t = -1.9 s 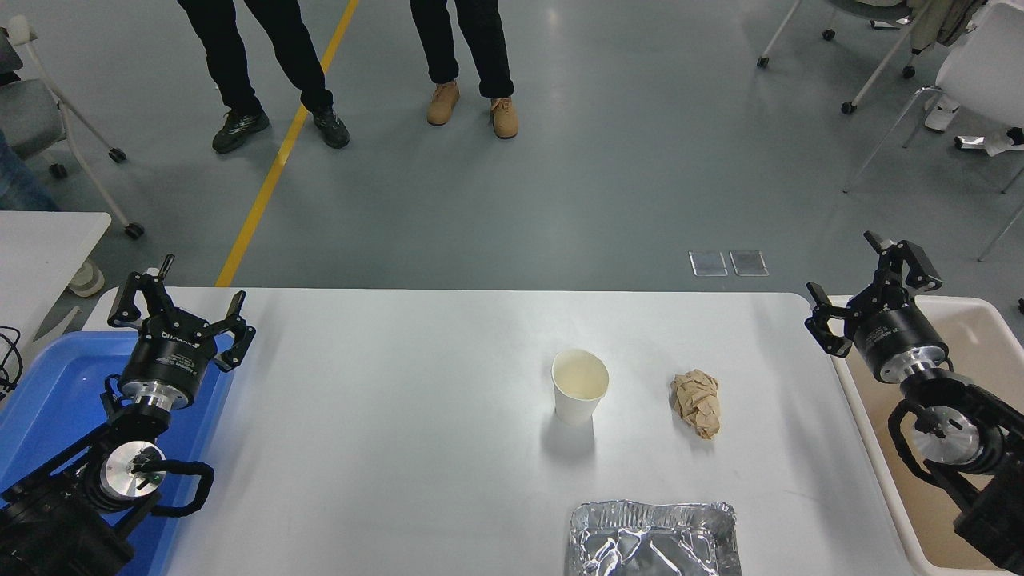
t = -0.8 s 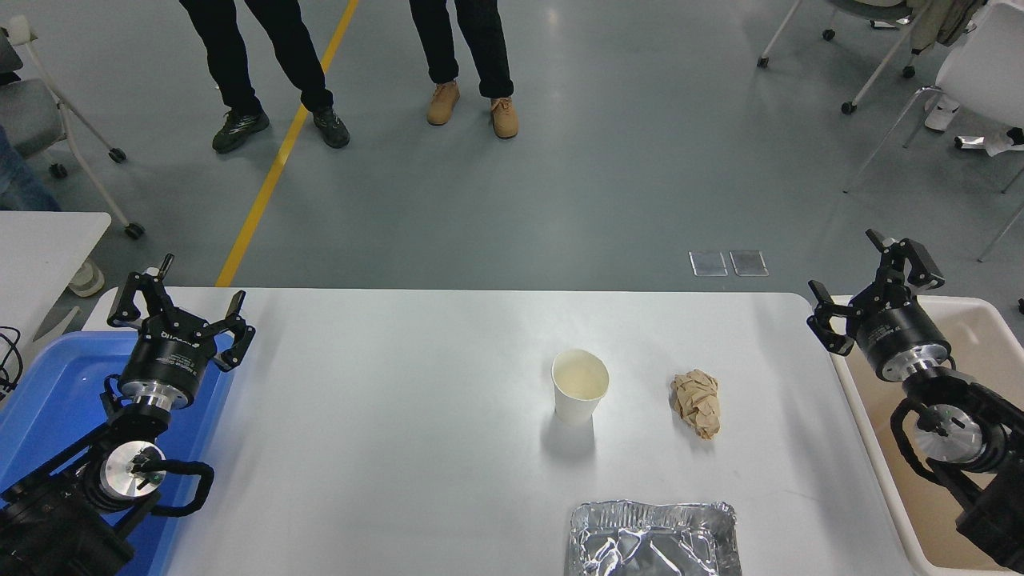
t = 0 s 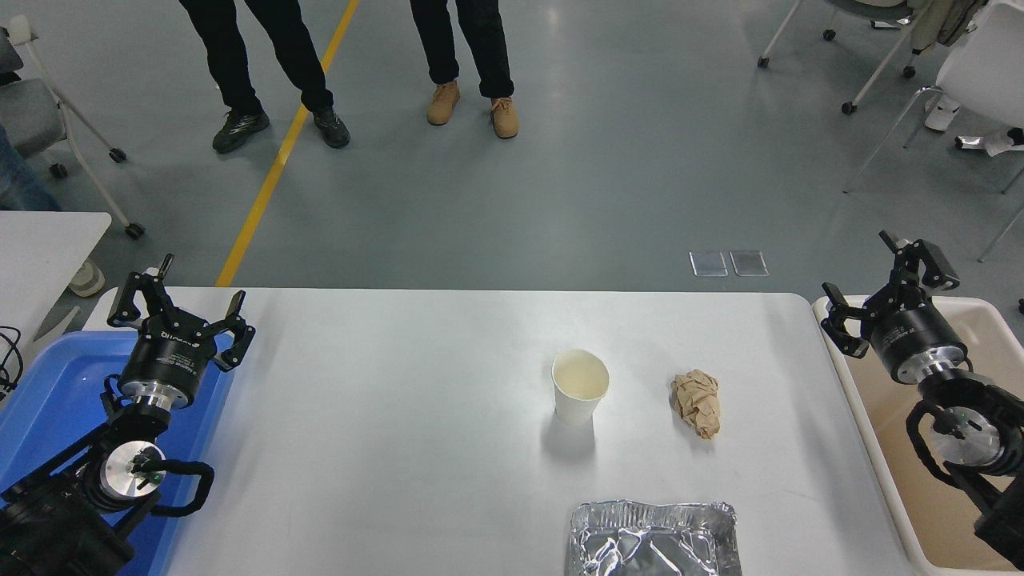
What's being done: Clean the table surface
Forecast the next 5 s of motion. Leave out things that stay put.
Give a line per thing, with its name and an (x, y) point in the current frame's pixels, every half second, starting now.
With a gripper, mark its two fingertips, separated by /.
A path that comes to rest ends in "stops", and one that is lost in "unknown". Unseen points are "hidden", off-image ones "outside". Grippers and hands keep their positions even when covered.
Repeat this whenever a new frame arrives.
robot's right gripper: (886, 230)/(832, 277) (887, 216)/(846, 272) (851, 215)/(839, 274) (795, 233)/(816, 278) (740, 270)/(777, 295) (692, 306)/(737, 315) (638, 321)/(685, 318) (583, 345)/(631, 337) (567, 361)/(615, 353) (580, 379)/(626, 372) (573, 380)/(616, 373)

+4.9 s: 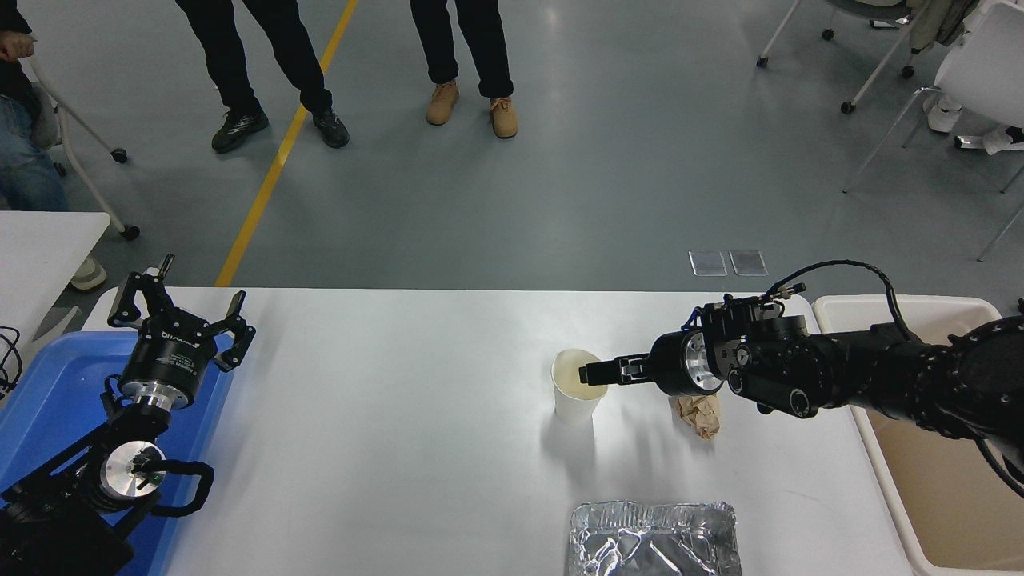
white paper cup: (579, 386) (579, 386) (582, 393) (581, 389) (582, 378) (642, 299) (742, 207) (860, 207) (967, 216) (1019, 259) (1022, 311)
robot's right gripper: (577, 379)/(622, 372) (573, 385)/(601, 380) (582, 389)/(596, 386) (590, 390)/(590, 390) (589, 380)/(589, 380) (655, 299)/(655, 299) (746, 217)/(746, 217) (878, 200)/(878, 200) (979, 224)/(979, 224) outside outside

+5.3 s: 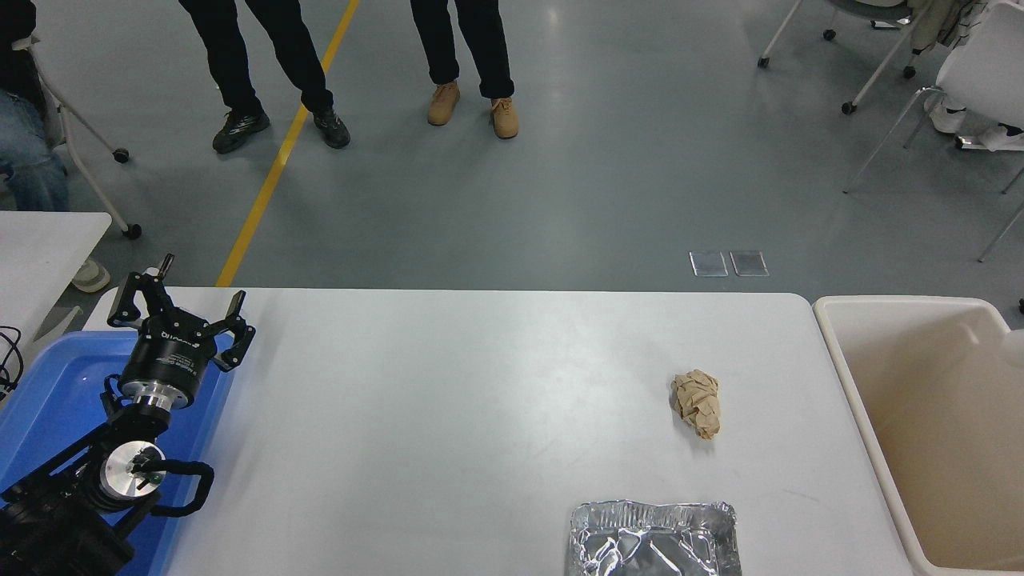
white paper cup: (1022, 350) (1022, 390) (1004, 420) (989, 424) (972, 428) (950, 438) hidden hidden hidden hidden hidden
robot's right gripper: outside outside outside (1009, 437)/(1009, 437) (991, 433)/(993, 435) (982, 411)/(1013, 439) (984, 387)/outside (1012, 337)/outside outside outside outside/(968, 233)

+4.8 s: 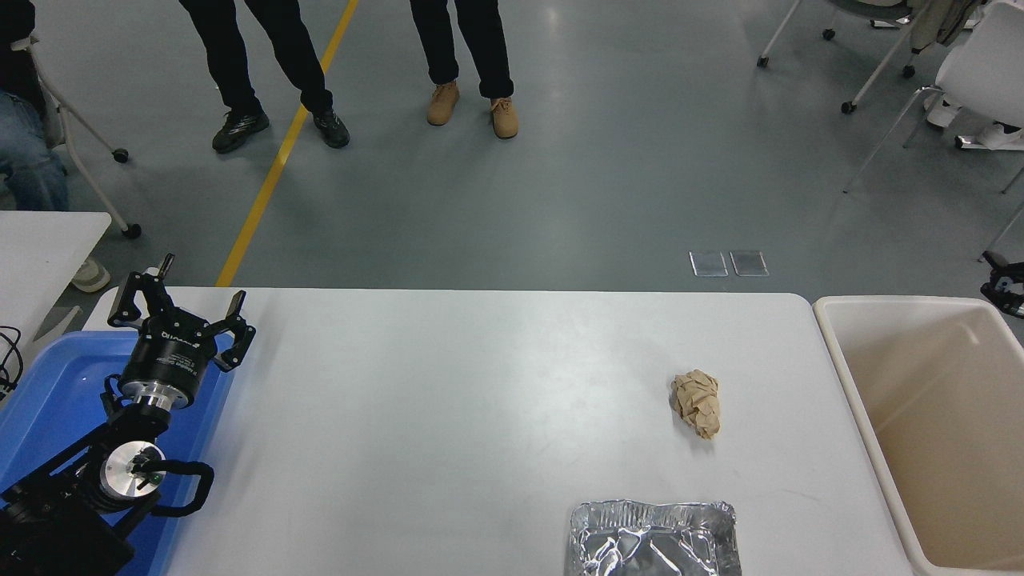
robot's right gripper: outside/(997, 243) (1017, 160)/(941, 213) (997, 166)/(915, 214) (940, 204)/(869, 252) (922, 226)/(855, 270) (895, 232)/(833, 275) (900, 233)/(838, 277) (927, 211)/(880, 268) (891, 220)/(887, 279) (867, 273)/(895, 318) (866, 353)/(913, 383)

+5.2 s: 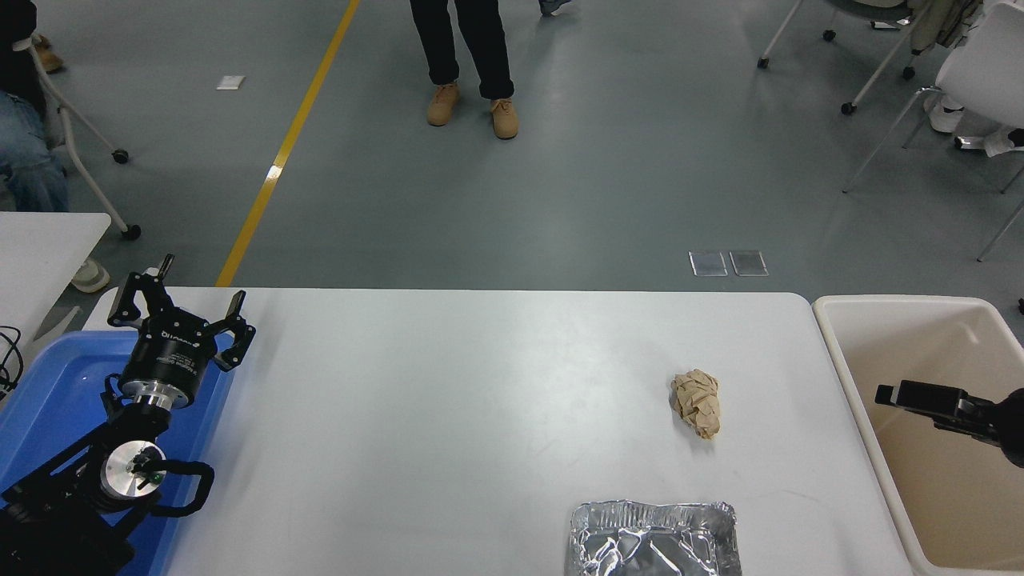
robot's right gripper: (871, 387)/(923, 410) (875, 455)/(930, 468) (870, 505)/(926, 517) (856, 550)/(917, 566) (778, 536)/(831, 551) (736, 543)/(786, 558) (731, 556)/(781, 572) (718, 572)/outside (709, 569)/outside (705, 566)/outside (712, 570)/outside

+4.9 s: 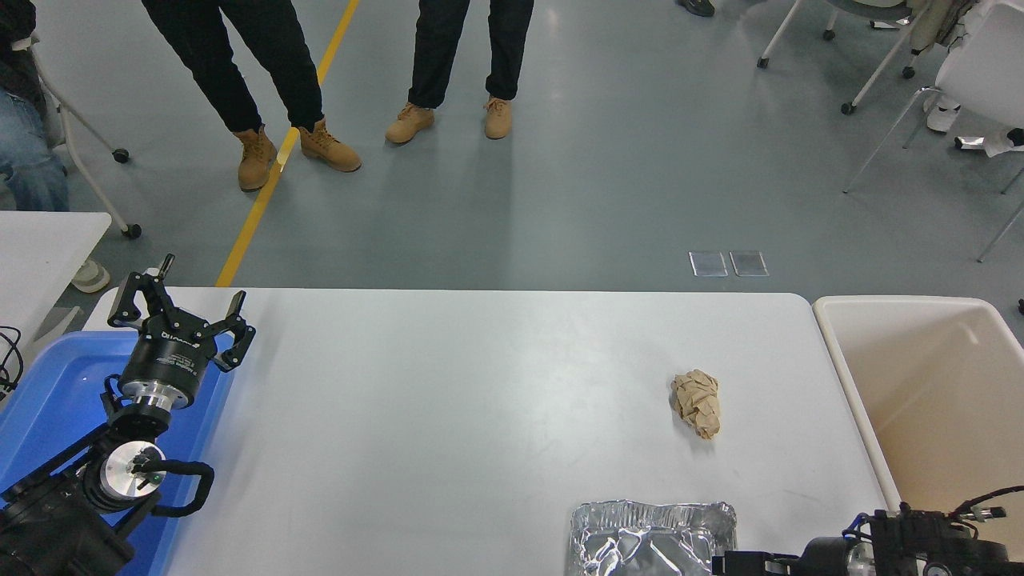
aluminium foil tray: (654, 555) (680, 558) (688, 554) (703, 536) (711, 465) (716, 356) (732, 286) (798, 238) (899, 215) (988, 222) (1022, 260)
robot's right gripper: (710, 568)/(749, 574) outside outside (748, 559)/(748, 559) (751, 482)/(751, 482) (754, 386)/(754, 386) (761, 314)/(761, 314) (830, 282)/(830, 282) (931, 264)/(931, 264) outside outside

